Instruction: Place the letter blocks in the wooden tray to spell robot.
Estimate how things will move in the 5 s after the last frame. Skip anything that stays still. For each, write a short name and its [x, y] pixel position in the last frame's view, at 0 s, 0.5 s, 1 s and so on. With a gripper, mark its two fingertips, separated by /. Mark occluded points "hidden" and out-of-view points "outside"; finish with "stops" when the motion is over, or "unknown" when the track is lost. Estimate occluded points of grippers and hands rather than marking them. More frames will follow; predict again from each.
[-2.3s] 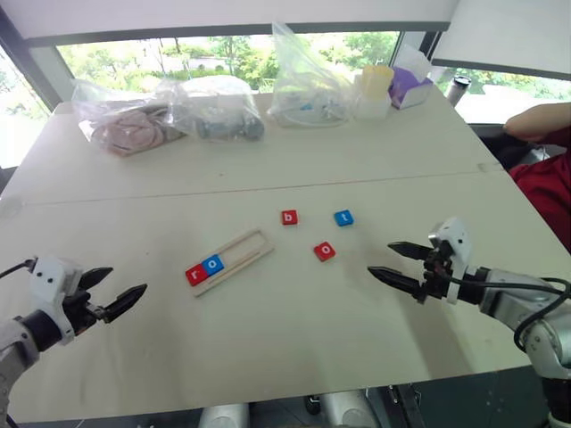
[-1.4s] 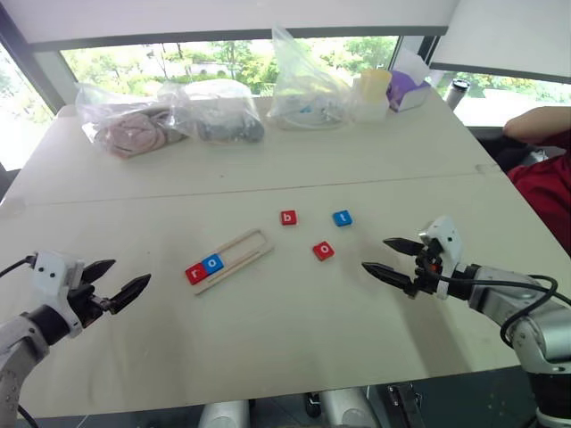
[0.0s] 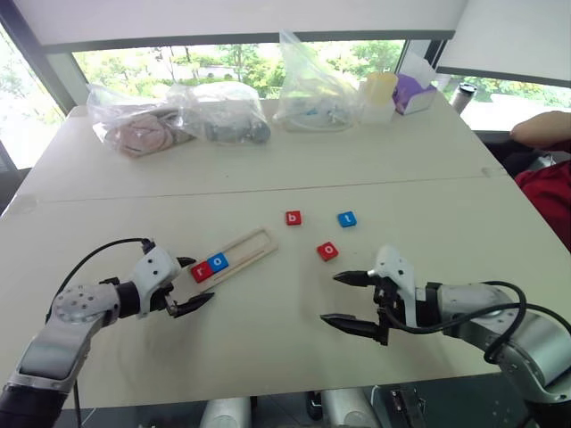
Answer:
wooden tray: [234, 261] [244, 265] [257, 271] [264, 274] [261, 275] stops
red letter r block: [202, 272] [211, 271] [222, 271] [229, 270] [226, 271] stops
blue letter o block: [218, 262] [228, 265] [240, 268] [247, 270] [245, 271] stops
red letter b block: [294, 218] [294, 217] [295, 217] [295, 217] [292, 217] [289, 217] [305, 217] [350, 219] [368, 234] [367, 257] [367, 261]
left gripper: [196, 260]/[215, 292] [208, 259]/[219, 292] [222, 258]/[223, 292] [227, 251]/[224, 286] [207, 230]/[216, 260] [187, 209]/[208, 235] [186, 204]/[212, 227] [204, 205]/[229, 230] [213, 209]/[236, 235] [216, 215]/[236, 242] [236, 228]/[250, 266]
right gripper: [333, 277]/[320, 317] [336, 273]/[323, 310] [339, 270]/[325, 306] [337, 262]/[321, 296] [315, 233]/[301, 264] [294, 205]/[280, 231] [297, 199]/[285, 222] [348, 209]/[338, 221] [374, 222]/[359, 230] [383, 238]/[357, 244] [390, 229]/[368, 253]

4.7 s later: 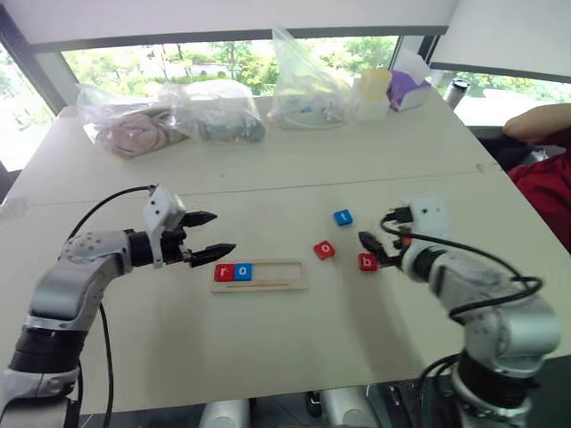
red letter b block: [367, 261] [367, 261] [368, 259] [335, 260] [295, 265] [263, 270] stops
left gripper: [218, 216]/[236, 245] [248, 236]/[259, 279] [253, 255]/[267, 295] [226, 254]/[242, 292] [200, 250]/[219, 285] [182, 244]/[202, 277] [186, 244]/[205, 278] [186, 244]/[207, 277] [188, 245]/[208, 278] [194, 239]/[215, 271] [202, 238]/[221, 270]
right gripper: [393, 220]/[360, 233] [388, 235]/[373, 267] [371, 245]/[366, 267] [339, 251]/[334, 269] [300, 256]/[296, 276] [268, 260]/[266, 281] [264, 246]/[262, 286] [281, 228]/[278, 267] [283, 227]/[279, 266] [308, 201]/[296, 238] [320, 215]/[309, 242]

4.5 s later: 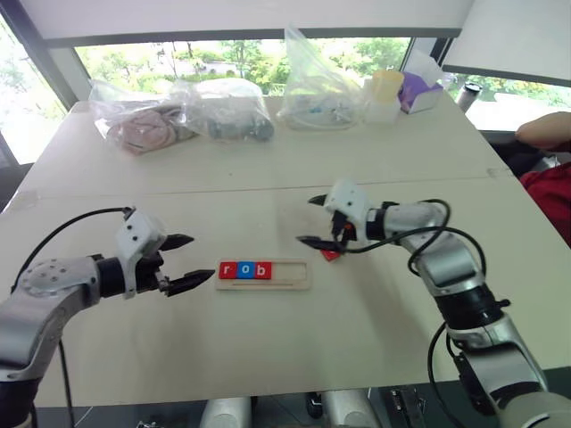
red letter o block: [330, 251] [332, 247] [333, 244] [364, 255] [363, 256] [355, 255] [336, 253] [317, 251] [285, 266] [274, 269] [275, 270]
left gripper: [194, 239]/[215, 271] [202, 238]/[221, 270] [209, 237]/[227, 269] [219, 237]/[232, 269] [226, 242]/[237, 280] [227, 252]/[235, 295] [211, 245]/[223, 283] [194, 238]/[211, 272] [212, 251]/[226, 289] [217, 259]/[230, 297] [216, 258]/[229, 295]
right gripper: [308, 201]/[296, 238] [320, 215]/[309, 242] [333, 230]/[322, 246] [367, 247]/[356, 257] [376, 232]/[356, 255] [374, 227]/[360, 256] [344, 234]/[337, 259] [315, 242]/[313, 262] [283, 256]/[282, 276] [273, 259]/[272, 281] [278, 240]/[275, 279]

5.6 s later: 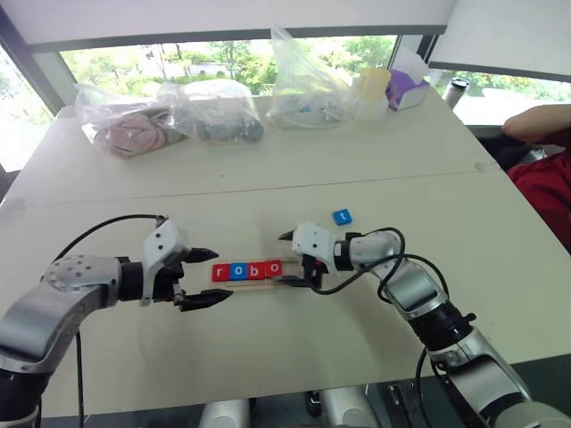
blue letter t block: [343, 217] [346, 217] [347, 218] [350, 228] [356, 254] [355, 257] [355, 257] [350, 258] [316, 262] [299, 264] [291, 266]
left gripper: [219, 255]/[234, 292] [240, 230]/[256, 265] [258, 207]/[276, 240] [253, 218]/[271, 251] [257, 224]/[272, 258] [260, 235]/[271, 272] [264, 258]/[272, 305] [255, 258]/[265, 302] [237, 257]/[247, 299] [231, 256]/[241, 297] [233, 252]/[244, 293]
right gripper: [278, 238]/[273, 279] [311, 220]/[302, 249] [345, 208]/[331, 224] [351, 221]/[341, 233] [364, 234]/[350, 244] [383, 196]/[359, 212] [362, 233]/[357, 264] [347, 249]/[346, 267] [313, 253]/[312, 272] [296, 255]/[296, 274] [288, 256]/[287, 276]

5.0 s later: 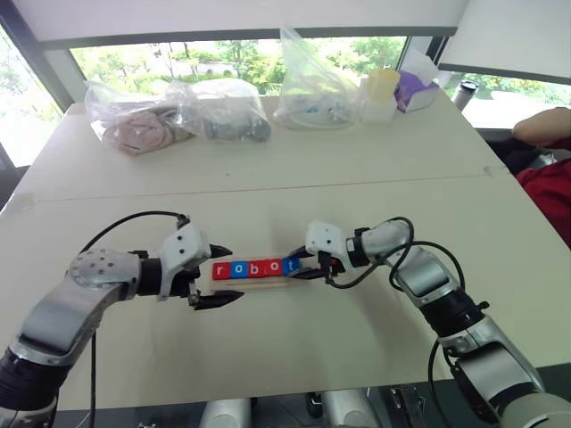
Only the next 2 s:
right gripper: [288, 256]/[287, 276] [293, 240]/[291, 281] [311, 230]/[305, 267] [304, 230]/[299, 267] [298, 228]/[292, 266]

